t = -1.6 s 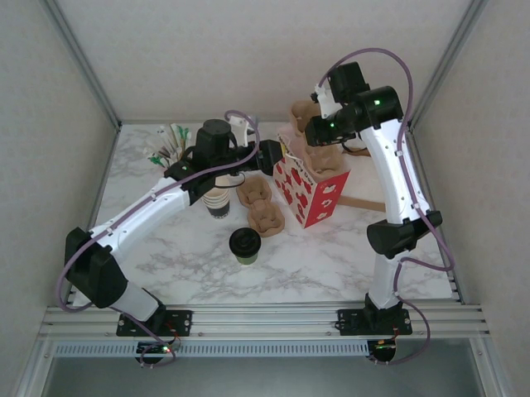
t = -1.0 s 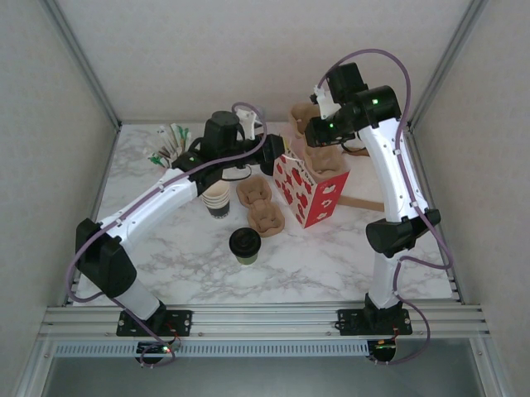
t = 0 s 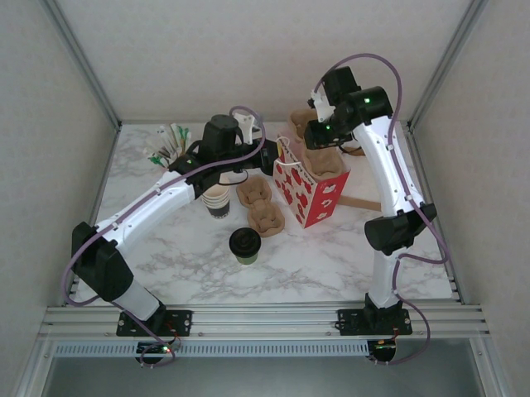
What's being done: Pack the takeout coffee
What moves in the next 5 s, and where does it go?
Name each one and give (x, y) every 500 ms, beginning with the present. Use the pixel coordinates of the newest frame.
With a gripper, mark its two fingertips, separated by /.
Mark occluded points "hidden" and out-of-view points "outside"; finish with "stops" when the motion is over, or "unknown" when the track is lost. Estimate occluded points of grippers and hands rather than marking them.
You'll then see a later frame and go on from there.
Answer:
brown pulp cup carrier: (316, 144) (316, 142) (316, 140) (312, 149) (313, 152) (314, 157) (314, 163) (312, 174) (311, 177) hidden hidden
robot's right gripper: (311, 144)/(320, 142) (312, 141)/(320, 140) (311, 139)/(319, 138) (311, 150)/(319, 149) (310, 150)/(318, 149) (313, 160)/(321, 158) (313, 167)/(321, 165) (312, 167)/(320, 165) (308, 174)/(317, 172) (305, 183)/(313, 180) (302, 183)/(311, 181)

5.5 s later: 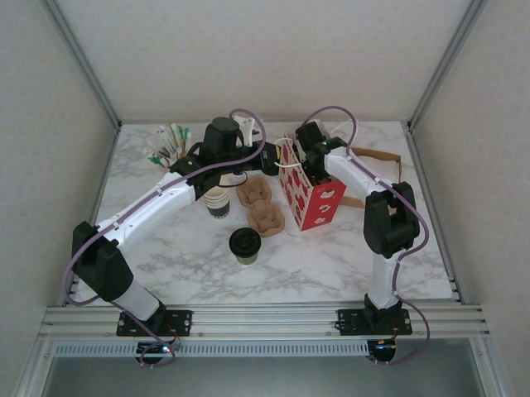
robot's left gripper: (278, 152)/(278, 152) (278, 152)/(278, 152) (278, 153)/(278, 153) (278, 153)/(278, 153) (278, 153)/(278, 153) (278, 153)/(278, 153) (275, 154)/(280, 154) (268, 151)/(284, 149) (257, 144)/(282, 143) (239, 140)/(265, 140) (235, 142)/(261, 142)
robot's right gripper: (300, 178)/(308, 176) (299, 189)/(306, 187) (300, 184)/(308, 182) (301, 188)/(309, 186) (301, 188)/(310, 187) (303, 178)/(313, 176) (306, 162)/(319, 161) (309, 157)/(324, 156) (307, 169)/(324, 168) (308, 180)/(326, 178) (308, 181)/(326, 179)

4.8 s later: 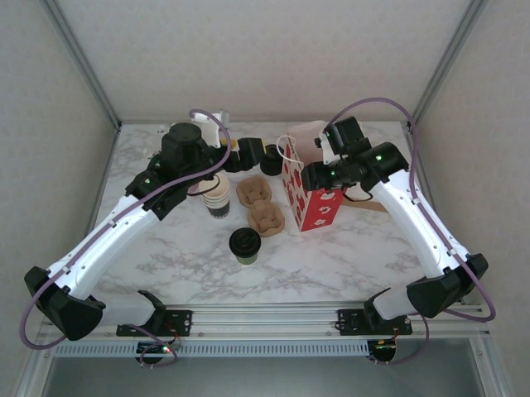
robot's left gripper: (235, 142)/(262, 142) (230, 144)/(256, 144) (221, 146)/(248, 146) (218, 150)/(244, 151) (213, 159)/(240, 159) (205, 164)/(232, 162) (208, 180)/(235, 177) (215, 185)/(241, 182) (210, 182)/(236, 178) (190, 188)/(213, 179) (171, 201)/(192, 187)
robot's right gripper: (308, 181)/(326, 179) (310, 178)/(331, 176) (320, 181)/(343, 179) (326, 186)/(354, 185) (339, 188)/(373, 195) (352, 175)/(387, 187) (347, 177)/(382, 185) (359, 184)/(391, 195) (340, 189)/(366, 195) (288, 210)/(315, 203) (243, 238)/(268, 223)

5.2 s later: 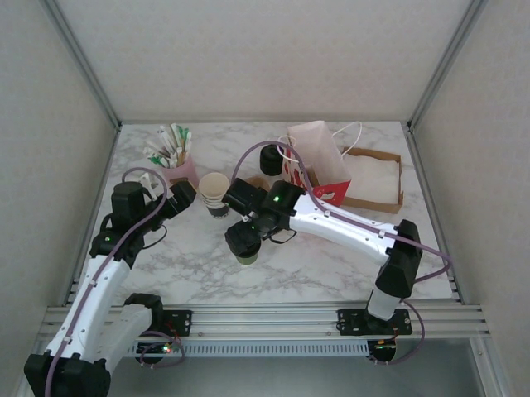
green coffee cup with black lid: (245, 246) (245, 246) (245, 246) (245, 246) (245, 246) (245, 246) (246, 244) (248, 242) (250, 239) (262, 221) (285, 193)
robot's left gripper: (170, 202)/(190, 187) (171, 204)/(191, 190) (171, 203)/(192, 189) (171, 203)/(193, 190) (172, 202)/(193, 190) (172, 202)/(194, 190) (173, 203)/(194, 190) (173, 202)/(195, 190) (176, 194)/(197, 183) (186, 163)/(208, 154) (203, 131)/(225, 123)
robot's right gripper: (238, 243)/(264, 228) (236, 238)/(267, 226) (236, 234)/(267, 224) (233, 235)/(262, 227) (232, 241)/(260, 232) (232, 243)/(259, 234) (235, 244)/(258, 235) (235, 243)/(257, 235) (239, 238)/(261, 230) (251, 223)/(275, 215) (281, 189)/(308, 184)

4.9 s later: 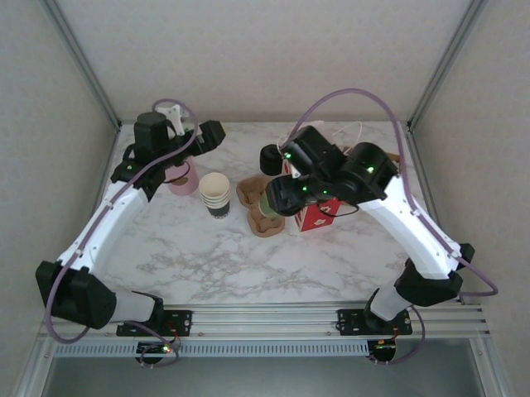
red patterned paper bag: (315, 176) (315, 176) (315, 176) (315, 176) (315, 176) (315, 176) (317, 182) (323, 189) (330, 197) (329, 199) (330, 202)
green coffee cup with black lid: (277, 200) (313, 164) (330, 151) (325, 146) (324, 151) (324, 164) (327, 175) (335, 186) (341, 199) (343, 202) (344, 205)
robot's left gripper: (199, 136)/(222, 128) (227, 119)/(250, 112) (251, 108)/(269, 107) (268, 113)/(280, 114) (283, 122)/(292, 124) (291, 127)/(299, 129) (294, 146)/(300, 148) (303, 153)/(309, 155) (303, 154)/(310, 155) (272, 158)/(279, 158) (291, 180)/(297, 180)
robot's right gripper: (275, 196)/(301, 190) (311, 164)/(339, 160) (328, 146)/(355, 146) (320, 138)/(346, 140) (319, 143)/(344, 144) (318, 154)/(342, 155) (319, 165)/(344, 166) (326, 177)/(351, 177) (331, 189)/(356, 189) (334, 192)/(360, 192) (334, 197)/(360, 197)

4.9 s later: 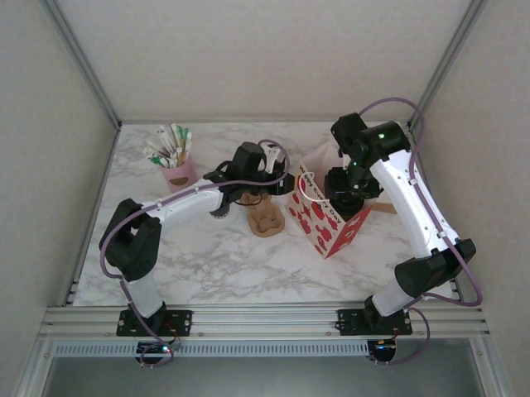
red patterned paper bag: (329, 201) (335, 205) (338, 207) (338, 207) (338, 208) (330, 205) (325, 204) stops
green coffee cup with black lid: (344, 204) (344, 208) (345, 210) (346, 209) (347, 209) (342, 210) (337, 212) (334, 215) (332, 217) stops
robot's left gripper: (288, 182)/(295, 182) (301, 175)/(306, 174) (289, 169)/(301, 168) (271, 157)/(289, 157) (308, 193)/(310, 193) (302, 170)/(302, 170) (301, 174)/(301, 174) (294, 175)/(297, 176) (272, 169)/(292, 173) (238, 160)/(261, 160) (245, 169)/(262, 167)
robot's right gripper: (335, 196)/(360, 196) (335, 199)/(360, 199) (336, 200)/(362, 200) (337, 200)/(363, 200) (337, 200)/(363, 200) (336, 201)/(361, 201) (327, 205)/(351, 203) (324, 210)/(349, 208) (322, 211)/(346, 209) stops

